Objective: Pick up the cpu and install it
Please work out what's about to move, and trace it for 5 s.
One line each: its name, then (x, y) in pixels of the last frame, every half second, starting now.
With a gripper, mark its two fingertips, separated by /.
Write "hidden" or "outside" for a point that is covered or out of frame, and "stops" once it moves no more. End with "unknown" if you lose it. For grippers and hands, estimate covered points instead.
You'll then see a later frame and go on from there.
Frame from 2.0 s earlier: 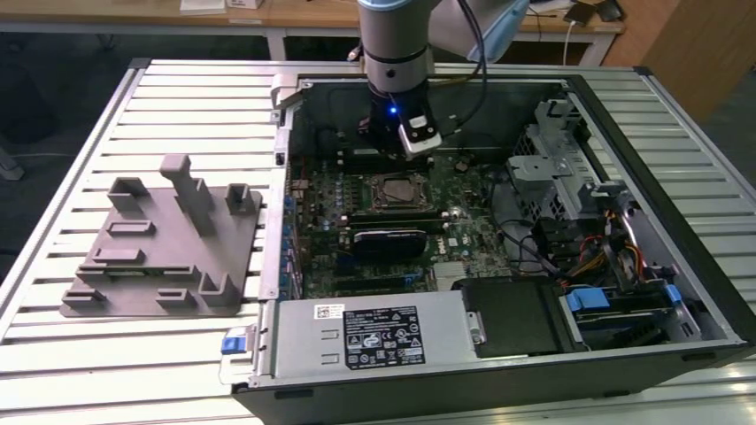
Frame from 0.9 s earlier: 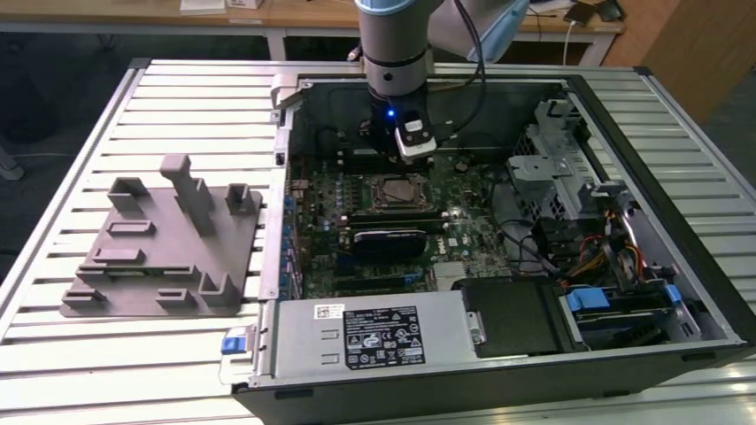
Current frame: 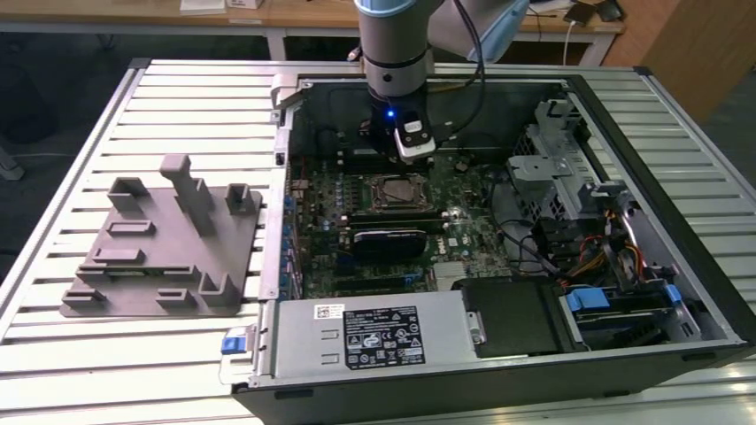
gripper: (401, 175)/(400, 175) (401, 174)/(401, 174) (401, 172)/(401, 172) (402, 171)/(401, 171) (402, 172)/(401, 172) (403, 177)/(402, 177) (403, 182)/(403, 182) (404, 186)/(404, 186) stops

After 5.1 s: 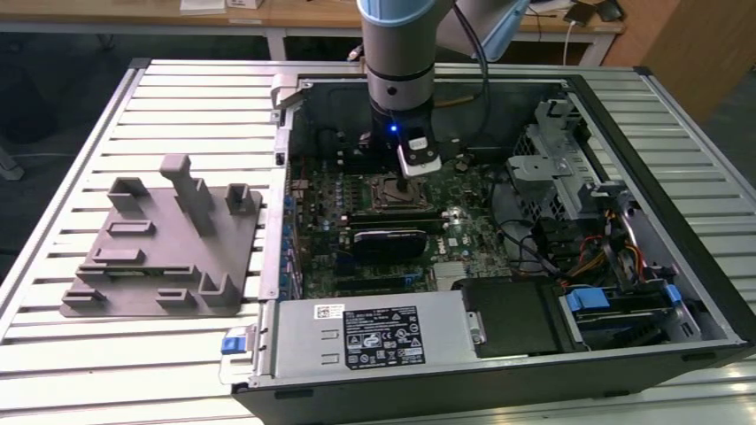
gripper: (402, 190)/(401, 190) (402, 187)/(402, 187) (403, 184)/(402, 184) (403, 181)/(403, 181) (403, 180)/(403, 180) (404, 183)/(403, 183) (405, 188)/(404, 188) (406, 193)/(405, 193) (407, 198)/(407, 198) stops

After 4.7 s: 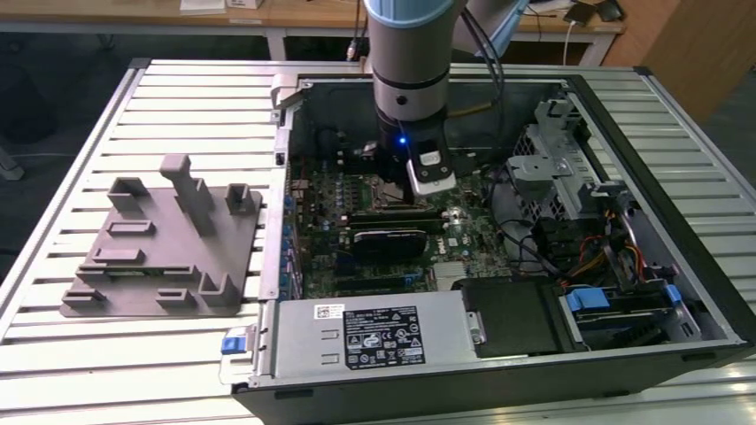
gripper: (409, 203)/(408, 203) (409, 204)/(408, 204) (407, 204)/(407, 204) (403, 205)/(403, 205) (399, 207)/(399, 207) (395, 209)/(395, 209) (391, 211)/(391, 211) (389, 211)/(389, 211) (386, 212)/(386, 211) stops

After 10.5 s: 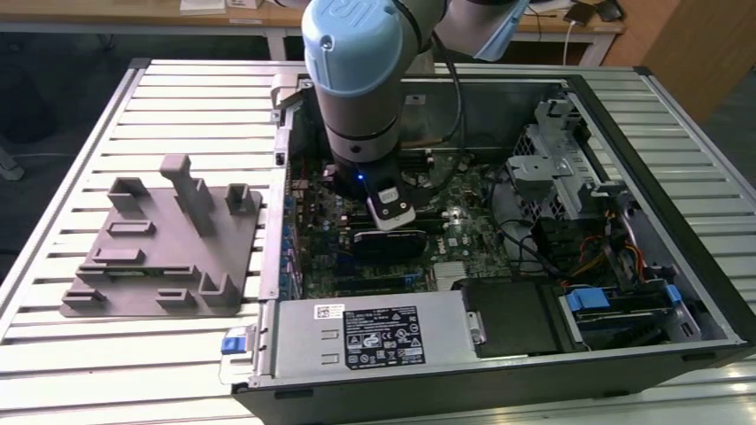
gripper: (372, 213)/(372, 213) (373, 210)/(372, 210) (373, 206)/(373, 206) (373, 203)/(373, 203) (374, 204)/(374, 204) (377, 202)/(377, 202) (383, 199)/(383, 199) (392, 197)/(391, 196) (400, 193)/(400, 193) stops

